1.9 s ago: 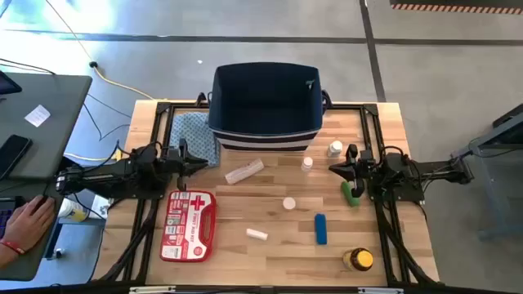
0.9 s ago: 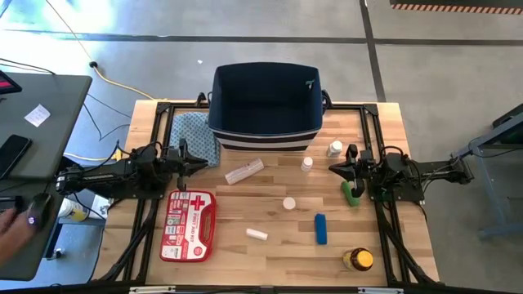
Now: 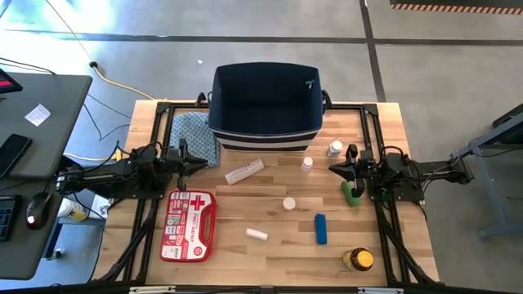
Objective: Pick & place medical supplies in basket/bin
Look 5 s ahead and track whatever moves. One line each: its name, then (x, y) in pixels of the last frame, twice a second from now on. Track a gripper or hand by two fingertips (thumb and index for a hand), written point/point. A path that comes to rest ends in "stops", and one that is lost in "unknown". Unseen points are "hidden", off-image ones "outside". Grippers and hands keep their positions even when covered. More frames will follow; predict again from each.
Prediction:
robot's left gripper: (209, 162)/(209, 167) (209, 162)/(209, 167) (209, 162)/(209, 167) (205, 155)/(204, 160) (212, 140)/(212, 144) (221, 129)/(221, 130) (218, 114)/(216, 116) (204, 106)/(205, 109) (198, 101)/(200, 105) (208, 109)/(209, 112) (214, 135)/(217, 141)
robot's right gripper: (329, 168)/(329, 168) (329, 168)/(329, 168) (329, 168)/(329, 168) (329, 168)/(329, 168) (329, 167)/(329, 167) (360, 133)/(360, 133) (375, 98)/(375, 98) (364, 87)/(364, 87) (349, 122)/(349, 122) (345, 155)/(349, 150) (336, 170)/(345, 164)

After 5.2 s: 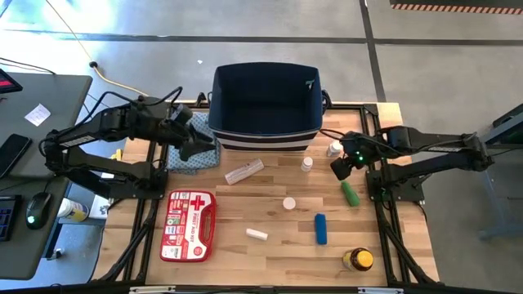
red first aid kit: (188, 226) (188, 226) (188, 226) (188, 226) (188, 226) (188, 226) (189, 226) (192, 226) (196, 222) (211, 208) (232, 186)
robot's left gripper: (213, 140)/(217, 147) (206, 161)/(213, 164) (206, 197)/(218, 201) (210, 219)/(224, 220) (203, 223)/(217, 225) (204, 225)/(218, 226) (211, 228)/(221, 229) (214, 229)/(219, 230) (218, 226)/(223, 227) (227, 216)/(231, 218) (243, 201)/(246, 205)
robot's right gripper: (331, 168)/(340, 162) (329, 176)/(339, 172) (335, 182)/(341, 174) (338, 182)/(342, 171) (346, 178)/(350, 167) (346, 174)/(351, 164) stops

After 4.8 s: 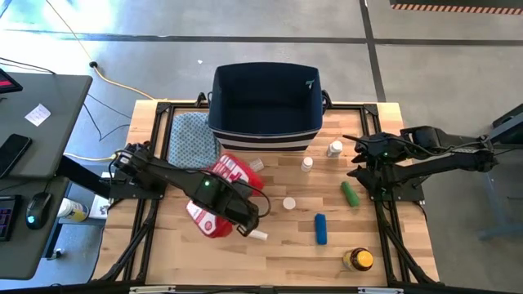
red first aid kit: (225, 196) (244, 170) (247, 123) (256, 95) (261, 79) (261, 82) (261, 85) (259, 93) (254, 110) (254, 117) (256, 115)
hand on the left: outside outside outside outside outside outside outside (214, 292)/(219, 282) (214, 292)/(220, 278) (218, 292)/(222, 280) (228, 292)/(226, 284)
robot's left gripper: (237, 208)/(241, 212) (250, 192)/(253, 198) (247, 157)/(248, 163) (251, 106)/(252, 113) (254, 112)/(254, 117) (257, 112)/(257, 117) (260, 106)/(260, 110) (255, 109)/(255, 113) (252, 122)/(251, 126) (248, 129)/(248, 134) (253, 118)/(254, 124)
robot's right gripper: (347, 174)/(350, 163) (346, 170)/(351, 160) (342, 165)/(350, 159) (324, 160)/(333, 157) (318, 164)/(325, 160) (329, 157)/(334, 153) (329, 149)/(335, 146) stops

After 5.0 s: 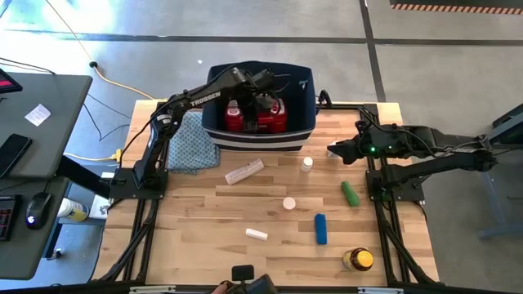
hand on the left: (228, 292)/(226, 284) (226, 292)/(222, 285) (225, 292)/(218, 286) (227, 292)/(219, 286) (236, 292)/(230, 283) (246, 291)/(245, 278) (256, 289)/(259, 274) (257, 287)/(261, 269) (254, 288)/(256, 271) (251, 292)/(249, 278) outside
robot's left gripper: (253, 118)/(254, 124) (249, 125)/(251, 133) (244, 125)/(248, 140) (247, 123)/(254, 138) (268, 104)/(273, 121) (293, 107)/(294, 115) (289, 123)/(289, 126) (279, 116)/(279, 118) (282, 100)/(283, 102) (275, 90)/(276, 93) (251, 77)/(253, 81)
robot's right gripper: (327, 147)/(334, 144) (327, 153)/(333, 150) (327, 151)/(333, 148) (327, 150)/(334, 147) (327, 149)/(334, 146) (327, 151)/(333, 149) (327, 151)/(334, 150) (329, 152)/(337, 151) (330, 148)/(338, 146) (344, 142)/(356, 140) (338, 143)/(350, 141)

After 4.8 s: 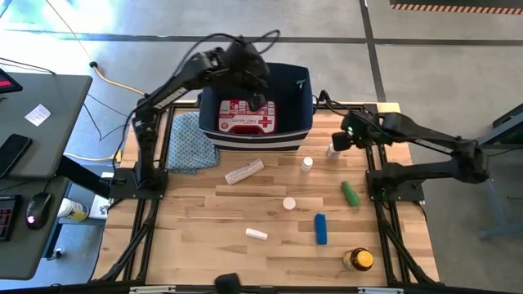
robot's left gripper: (264, 83)/(265, 86) (220, 73)/(223, 76) (198, 65)/(200, 67) stops
robot's right gripper: (341, 142)/(354, 140) (335, 144)/(347, 140) (331, 145)/(343, 142) (330, 147)/(342, 143) (331, 146)/(342, 142) (329, 145)/(341, 142) (330, 146)/(341, 143) (330, 146)/(342, 143) (329, 149)/(341, 146) (332, 149)/(339, 147) (338, 147)/(345, 145)

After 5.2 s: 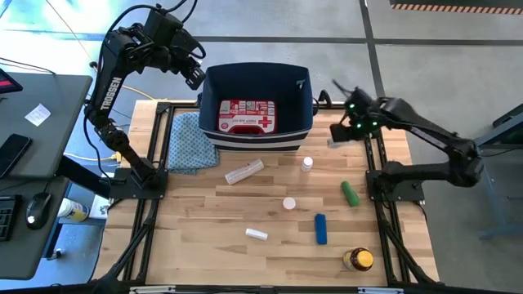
small white bottle: (337, 142) (318, 83) hidden hidden hidden hidden hidden hidden hidden hidden (278, 109)
hand on the right: outside outside outside outside (309, 288)/(315, 272) (306, 284)/(310, 265) (300, 279)/(300, 258) (296, 274)/(297, 254) (295, 273)/(297, 251) (299, 275)/(302, 252) (320, 287)/(327, 272)
robot's right gripper: (336, 138)/(343, 138) (320, 85)/(328, 83) (281, 91)/(288, 86) (283, 108)/(287, 101) (280, 109)/(283, 101) (284, 114)/(284, 107) (276, 108)/(276, 101) (275, 114)/(275, 107) (273, 112)/(273, 101) (276, 104)/(276, 93) (281, 86)/(285, 75)

